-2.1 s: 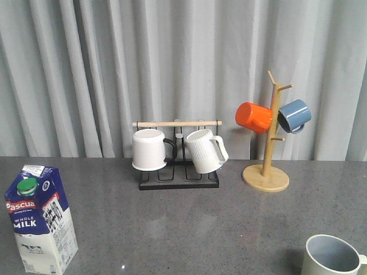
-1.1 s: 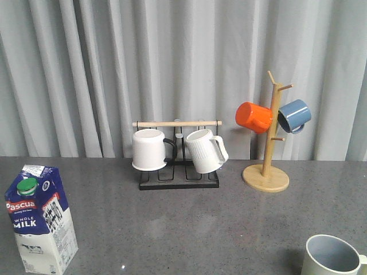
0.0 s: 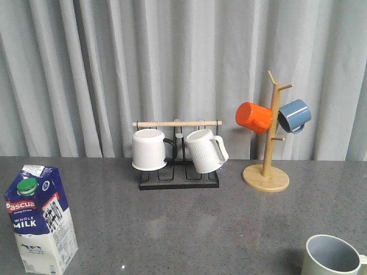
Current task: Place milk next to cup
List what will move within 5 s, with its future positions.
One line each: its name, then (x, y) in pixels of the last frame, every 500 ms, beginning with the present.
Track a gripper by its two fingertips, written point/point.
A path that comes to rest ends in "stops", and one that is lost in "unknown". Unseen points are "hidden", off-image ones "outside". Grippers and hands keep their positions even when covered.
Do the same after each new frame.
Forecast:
cream HOME mug: (334, 266) (334, 266) (334, 266) (334, 266) (334, 266) (332, 265) (326, 260) (324, 255) (293, 256) (262, 257) (238, 257)
robot's right gripper: outside outside outside outside outside outside outside (359, 255)/(361, 255) (274, 241)/(275, 240) (261, 254)/(262, 253) (258, 262)/(270, 258)

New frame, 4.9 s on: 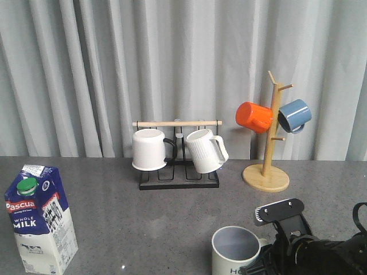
robot's left gripper: outside outside outside outside outside outside outside outside outside/(20, 159) (0, 173)/(33, 175) (18, 196)/(48, 197)
robot's right gripper: (258, 259)/(268, 256) (266, 263)/(283, 258) outside outside outside outside outside outside outside stops

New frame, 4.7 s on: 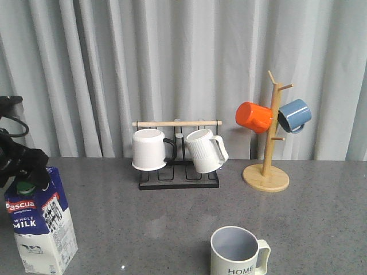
blue and white milk carton: (41, 221) (44, 219) (46, 217) (58, 213) (112, 196) (160, 188) (176, 215) (180, 218) (182, 219) (186, 220) (187, 222)
robot's left gripper: (9, 182)/(40, 183) (21, 202)/(50, 203) (27, 204)/(47, 205) (45, 188)/(63, 187) (125, 129)/(140, 127) (152, 173)/(168, 174) (167, 198)/(184, 202) (173, 201)/(189, 206) (171, 201)/(191, 206) (169, 197)/(193, 202) (161, 162)/(186, 166)

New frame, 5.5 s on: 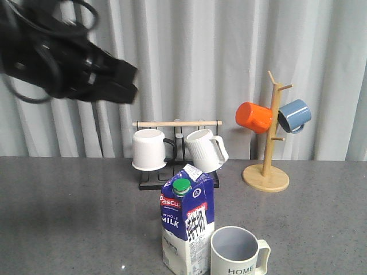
robot's left gripper: (129, 96)/(130, 96) (34, 76)/(34, 76) outside outside outside outside outside outside outside outside outside

